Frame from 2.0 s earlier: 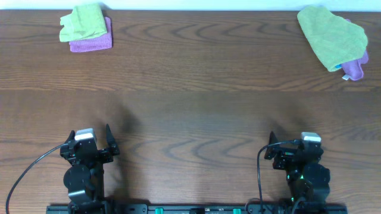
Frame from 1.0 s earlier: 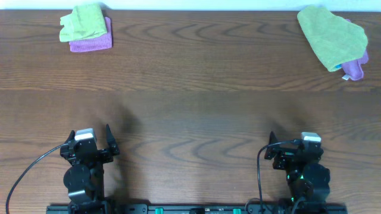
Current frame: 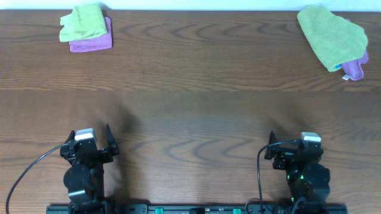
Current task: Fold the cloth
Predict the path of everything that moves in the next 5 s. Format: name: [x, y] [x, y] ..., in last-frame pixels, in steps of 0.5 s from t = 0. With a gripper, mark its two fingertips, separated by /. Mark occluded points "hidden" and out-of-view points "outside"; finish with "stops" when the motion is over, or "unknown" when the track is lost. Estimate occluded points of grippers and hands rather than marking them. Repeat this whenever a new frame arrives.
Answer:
green cloth: [331, 37] [331, 37] [331, 37] [331, 37] [331, 37] [331, 37] [331, 37] [325, 40] [310, 58] [292, 77] [259, 84]
blue cloth: [333, 44] [333, 44] hidden hidden hidden [333, 44] [333, 44] [332, 46] [322, 61] [311, 80] [311, 80]
robot's right gripper: [272, 133]/[303, 137] [272, 128]/[303, 130] [287, 94]/[318, 101] [312, 43]/[344, 54] [340, 56]/[365, 70] [346, 53]/[361, 68] [339, 37]/[345, 46] [333, 50]/[333, 50] [330, 39]/[330, 39] [314, 48]/[314, 48] [257, 54]/[257, 54]

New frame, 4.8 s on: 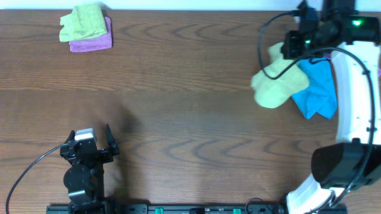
green cloth: [280, 78] [228, 92] [201, 105] [190, 113] [203, 105] [220, 92] [225, 91] stops
robot's right gripper: [278, 51]/[278, 51] [222, 65]/[222, 65] [196, 86]/[196, 86] [186, 94]/[186, 94] [200, 80]/[200, 80] [235, 57]/[260, 51] [222, 75]/[243, 67] [198, 87]/[203, 84] [187, 85]/[187, 85] [184, 89]/[184, 89] [182, 92]/[182, 92]

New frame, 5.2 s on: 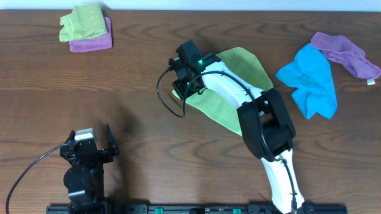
green cloth: [226, 90] [223, 91] [217, 97] [209, 106] stops
robot's left gripper: [76, 131]/[107, 125] [76, 131]/[107, 125] [76, 131]/[107, 125] [76, 131]/[107, 125] [76, 131]/[107, 125] [76, 131]/[107, 125] [76, 131]/[107, 125] [76, 131]/[107, 125] [95, 125]/[123, 125] [131, 127]/[151, 142] [136, 131]/[152, 143]
robot's right gripper: [180, 93]/[180, 93] [176, 100]/[176, 100] [168, 116]/[168, 116] [163, 138]/[163, 138] [161, 125]/[161, 125] [202, 85]/[202, 85] [251, 123]/[251, 123] [281, 170]/[312, 160] [281, 183]/[317, 169] [278, 187]/[313, 173] [277, 185]/[313, 170]

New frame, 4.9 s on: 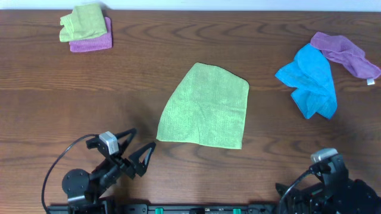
robot's left gripper: [136, 130]/[152, 143] [131, 118]/[147, 133] [159, 79]/[173, 86] [174, 61]/[189, 64] [176, 68]/[192, 71] [178, 80]/[196, 84] [183, 84]/[199, 89] [194, 86]/[204, 89] [199, 70]/[209, 74] [196, 74]/[210, 79] [178, 68]/[195, 74]
robot's right gripper: [277, 185]/[312, 171] [276, 172]/[313, 159] [287, 179]/[325, 172] [293, 174]/[331, 171] [293, 167]/[331, 164] [294, 165]/[332, 164] [294, 165]/[332, 164] [295, 165]/[333, 164] [297, 163]/[336, 162] stops

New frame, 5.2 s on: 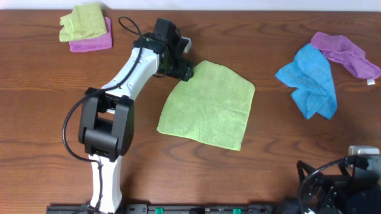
green cloth: [210, 107] [210, 107] [211, 107] [213, 107] [217, 107] [220, 105] [218, 105] stops
robot's left gripper: [176, 68]/[193, 74] [182, 74]/[197, 79] [189, 79]/[203, 83] [202, 80]/[211, 82] [216, 77]/[223, 79] [224, 70]/[231, 73] [197, 53]/[209, 58] [184, 55]/[199, 60] [175, 73]/[190, 75] [176, 86]/[188, 87] [170, 96]/[181, 97]
robot's right gripper: [298, 162]/[338, 162] [298, 162]/[337, 162] [298, 160]/[337, 161] [298, 160]/[337, 161] [298, 162]/[337, 162] [298, 162]/[338, 162] [298, 162]/[338, 162] [298, 162]/[338, 162] [298, 162]/[338, 162] [301, 159]/[342, 160] [309, 154]/[351, 158]

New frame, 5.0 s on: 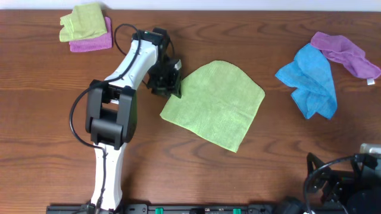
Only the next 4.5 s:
robot's left gripper: [170, 96]/[181, 97] [165, 99]/[172, 99] [154, 110]/[164, 111] [165, 117]/[175, 118] [168, 109]/[175, 111] [171, 112]/[171, 112] [173, 109]/[173, 109] [177, 112]/[177, 112] [175, 111]/[175, 111] [172, 111]/[172, 111]
robot's right gripper: [309, 154]/[351, 158] [310, 157]/[353, 160] [311, 154]/[354, 158] [257, 139]/[293, 140] [248, 98]/[269, 101] [248, 85]/[248, 85] [253, 88]/[253, 88] [257, 95]/[257, 95] stops

